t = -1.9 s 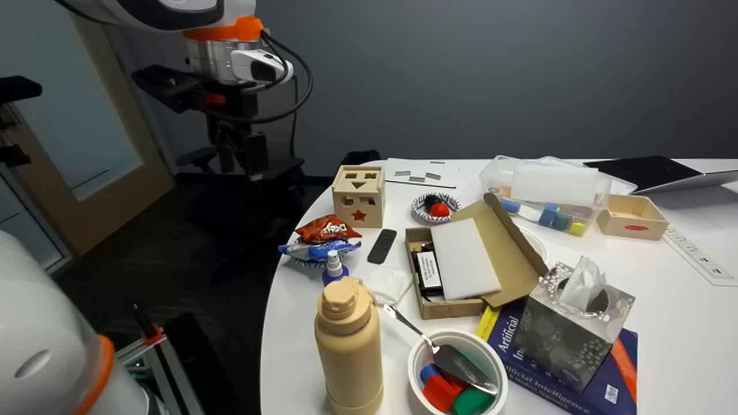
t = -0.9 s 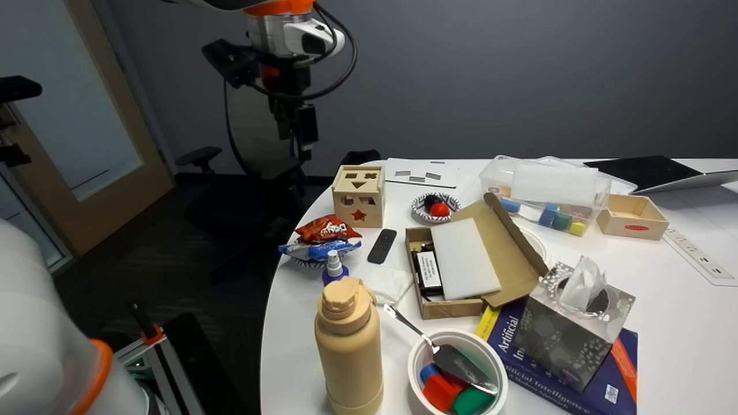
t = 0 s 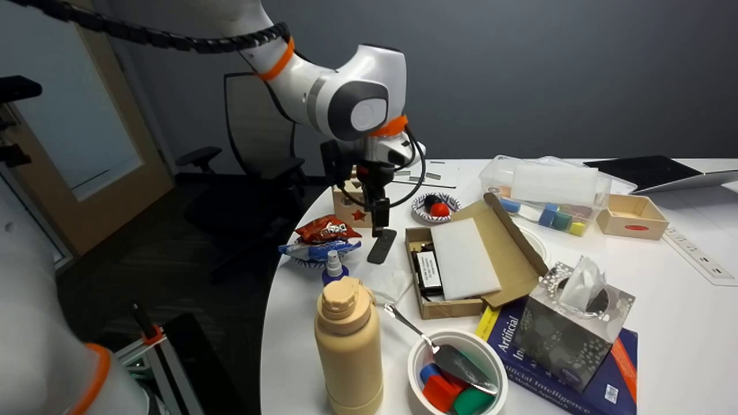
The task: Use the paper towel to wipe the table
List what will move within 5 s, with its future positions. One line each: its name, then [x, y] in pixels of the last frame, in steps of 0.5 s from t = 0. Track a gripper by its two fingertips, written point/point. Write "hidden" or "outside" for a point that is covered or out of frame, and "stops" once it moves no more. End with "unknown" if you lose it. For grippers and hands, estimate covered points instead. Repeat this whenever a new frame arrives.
white paper towel: [385, 285] [385, 285] [385, 285] [385, 285] [385, 285] [385, 285] [385, 285] [384, 284] [389, 275] [386, 259] [386, 261]
gripper: [378, 236]/[369, 213] [381, 258]/[377, 233] [372, 278]/[375, 251] [376, 289]/[383, 261] [382, 295]/[390, 267] [378, 296]/[386, 269] [375, 300]/[383, 276] [380, 290]/[383, 281] [385, 279]/[385, 278] [381, 263]/[382, 262] [375, 260]/[375, 259]

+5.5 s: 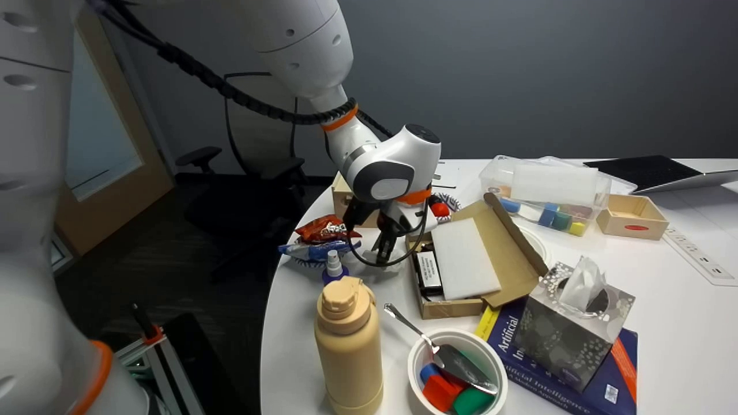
white paper towel: [385, 263] [389, 266] [391, 273] [390, 275] [389, 271] [388, 268] [384, 274] [381, 280] [376, 279] [381, 271] [382, 273]
gripper: [379, 265]/[380, 264] [385, 272]/[385, 271] [388, 277]/[389, 276] [377, 285]/[378, 284] [372, 278]/[372, 278] [381, 271]/[381, 270] [386, 273]/[386, 273] [379, 283]/[380, 282] [367, 286]/[367, 285] [372, 275]/[372, 274] [386, 279]/[386, 278]

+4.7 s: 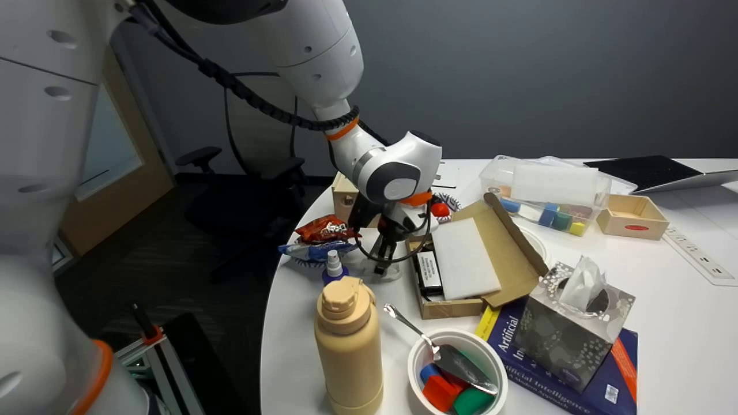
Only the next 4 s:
white paper towel: [384, 269] [382, 274] [379, 280] stops
gripper: [378, 273]/[378, 273] [386, 285]/[387, 285] [373, 303]/[373, 302] [366, 294]/[366, 293] [370, 282]/[370, 281] [371, 283]/[372, 283] [375, 293]/[376, 292] [377, 285]/[378, 284] [376, 289]/[379, 273]

